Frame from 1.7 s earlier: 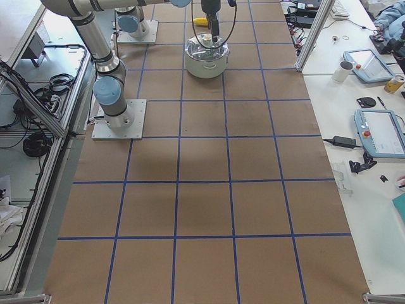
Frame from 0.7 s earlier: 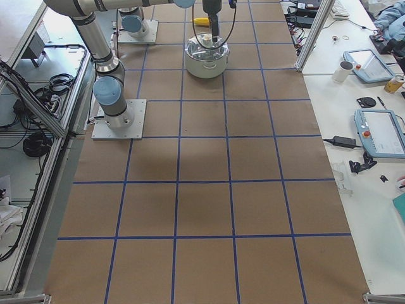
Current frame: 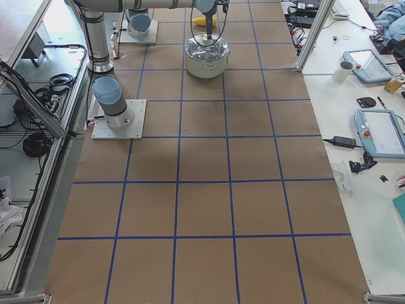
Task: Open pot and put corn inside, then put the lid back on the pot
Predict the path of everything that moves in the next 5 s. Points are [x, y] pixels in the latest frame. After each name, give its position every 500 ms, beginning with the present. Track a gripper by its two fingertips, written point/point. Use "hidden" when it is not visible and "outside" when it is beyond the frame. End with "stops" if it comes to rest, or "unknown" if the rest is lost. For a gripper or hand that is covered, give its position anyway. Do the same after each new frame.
glass pot lid: [206, 47] [206, 47] [207, 46] [207, 44] [208, 43] [217, 48] [226, 66] [229, 83] [227, 82] [224, 81] [222, 77]
yellow corn cob: [204, 22] [204, 22] [204, 22] [204, 22] [204, 22] hidden hidden hidden hidden [207, 39] [205, 45]
robot's left gripper: outside [211, 5]/[208, 10] [211, 14]/[208, 19] [210, 17]/[208, 21] [209, 20]/[208, 22] [205, 11]/[205, 14] [213, 1]/[213, 3] [218, 7]/[217, 10] [218, 26]/[217, 28] [216, 37]/[215, 40] [212, 43]/[212, 45]
robot's right gripper: [210, 28]/[210, 38] [208, 34]/[208, 43] [208, 36]/[208, 46] [208, 40]/[208, 45] [210, 36]/[210, 41] [221, 35]/[221, 41] [231, 59]/[234, 66] [232, 74]/[236, 81] [233, 78]/[237, 85] [227, 68]/[229, 76] [224, 65]/[226, 72]

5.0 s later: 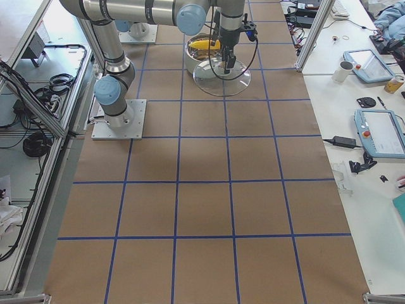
glass pot lid: [221, 77] [215, 76] [212, 71] [209, 63] [209, 53] [208, 42] [208, 40] [209, 43] [209, 44] stops
yellow corn cob: [205, 45] [207, 51] stops
robot's left gripper: [212, 43]/[212, 45] [216, 45]/[215, 50] [216, 37]/[214, 44] [216, 18]/[214, 26] outside/[221, 8] outside outside outside stops
robot's right gripper: [224, 65]/[227, 72] [219, 66]/[222, 73] [214, 62]/[217, 70] [213, 57]/[215, 64] [211, 44]/[212, 51] [211, 33]/[212, 39] [210, 30]/[210, 35] [211, 34]/[211, 39] [211, 35]/[211, 41] stops

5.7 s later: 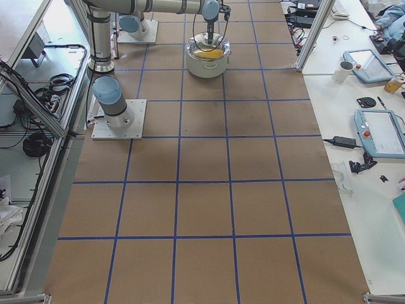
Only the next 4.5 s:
robot's right gripper: [210, 38]/[210, 43] [210, 39]/[210, 44] [210, 39]/[209, 44] [210, 38]/[210, 45] [223, 29]/[224, 40] [223, 31]/[227, 43] [219, 31]/[223, 43] [217, 30]/[221, 41] stops

